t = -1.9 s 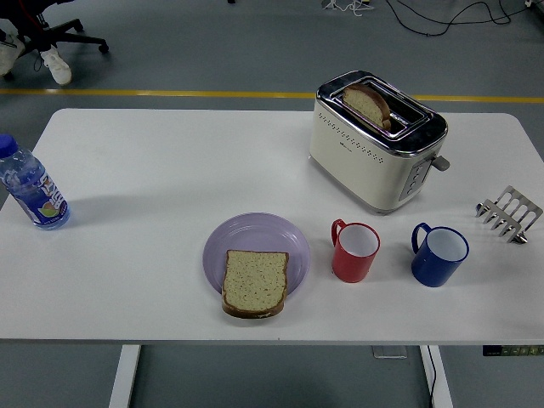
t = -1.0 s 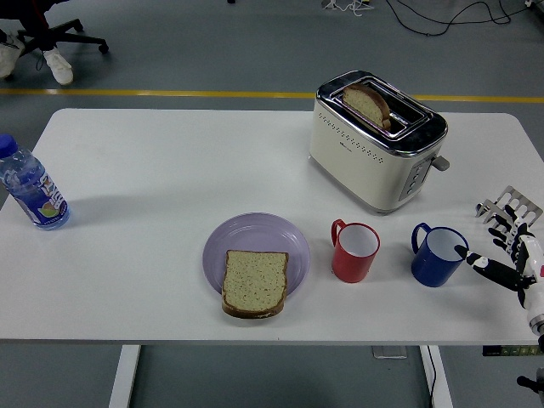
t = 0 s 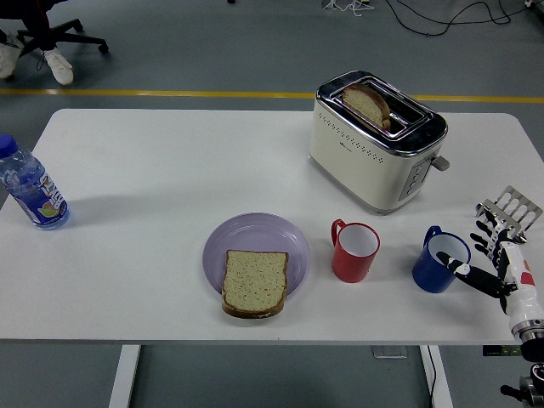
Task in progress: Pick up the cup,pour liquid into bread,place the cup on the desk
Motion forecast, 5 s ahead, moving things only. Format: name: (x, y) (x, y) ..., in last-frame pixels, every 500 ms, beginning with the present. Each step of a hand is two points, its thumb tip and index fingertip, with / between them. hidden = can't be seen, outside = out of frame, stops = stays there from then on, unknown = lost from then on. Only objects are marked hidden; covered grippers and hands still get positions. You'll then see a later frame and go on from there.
blue mug: (441, 261) (441, 261) (441, 261) (441, 261) (442, 260) (445, 257) (448, 255) (450, 253) (453, 251) (462, 241) (475, 212)
robot hand: (438, 253)/(486, 212) (435, 253)/(483, 213) (431, 260)/(478, 220) (423, 263)/(469, 225) (419, 261)/(466, 227) (420, 258)/(467, 227) (424, 255)/(469, 235) (427, 252)/(471, 242) (431, 249)/(474, 242) (441, 239)/(485, 234) (451, 214)/(499, 201)

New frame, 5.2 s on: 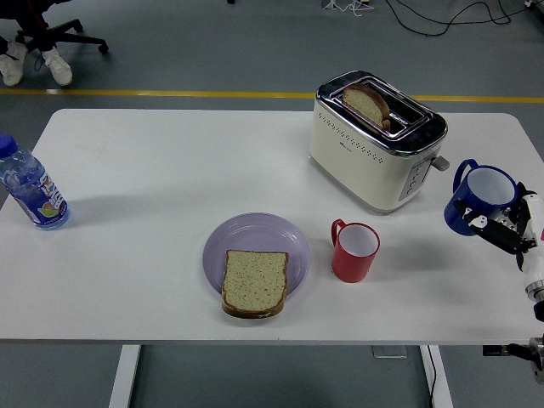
blue mug: (480, 199) (421, 189) (352, 180) (312, 163) (303, 169) (306, 176) (306, 188) (299, 187) (299, 150) (329, 127) (388, 128)
robot hand: (455, 202)/(505, 186) (395, 200)/(439, 161) (333, 199)/(364, 149) (296, 191)/(310, 136) (294, 195)/(288, 146) (304, 199)/(288, 155) (312, 212)/(289, 170) (304, 212)/(283, 167) (294, 178)/(288, 121) (312, 149)/(335, 92) (371, 134)/(413, 97)

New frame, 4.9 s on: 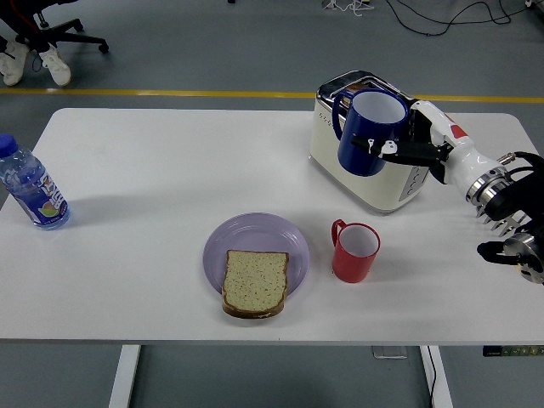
blue mug: (371, 132) (459, 112) (493, 150) (478, 189) (462, 215) (452, 234) (446, 244) (445, 250) stops
robot hand: (353, 139)/(394, 99) (442, 115)/(491, 92) (471, 156)/(523, 134) (455, 197)/(502, 173) (439, 222)/(485, 200) (429, 241)/(472, 219) (424, 252)/(465, 227) (423, 257)/(463, 233) stops
human hand on the left: outside outside outside outside outside outside outside outside (33, 91)/(28, 96) (101, 102)/(97, 108) (177, 93)/(172, 98)

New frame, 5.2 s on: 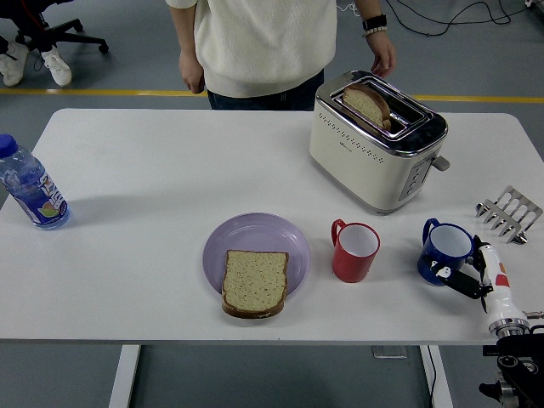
robot hand: (423, 258)/(463, 237) (419, 260)/(460, 237) (419, 260)/(455, 229) (419, 263)/(455, 220) (423, 262)/(463, 212) (420, 247)/(464, 190) (417, 220)/(468, 155) (422, 195)/(460, 141) (428, 183)/(444, 150) (473, 176)/(480, 151) (519, 197)/(525, 158)
human hand on the left: (201, 88)/(196, 93) (225, 67)/(220, 70) (240, 59)/(235, 61) outside outside outside outside outside outside outside outside
human hand on the right: (372, 70)/(378, 76) (367, 74)/(372, 81) outside (242, 8)/(240, 19) (235, 36)/(240, 43) outside outside outside outside outside outside

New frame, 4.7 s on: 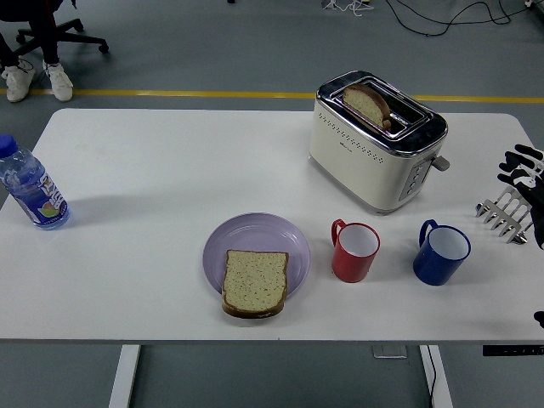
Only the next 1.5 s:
robot hand: (512, 173)/(516, 146) (526, 219)/(534, 167) (522, 229)/(533, 185) (517, 235)/(529, 193)

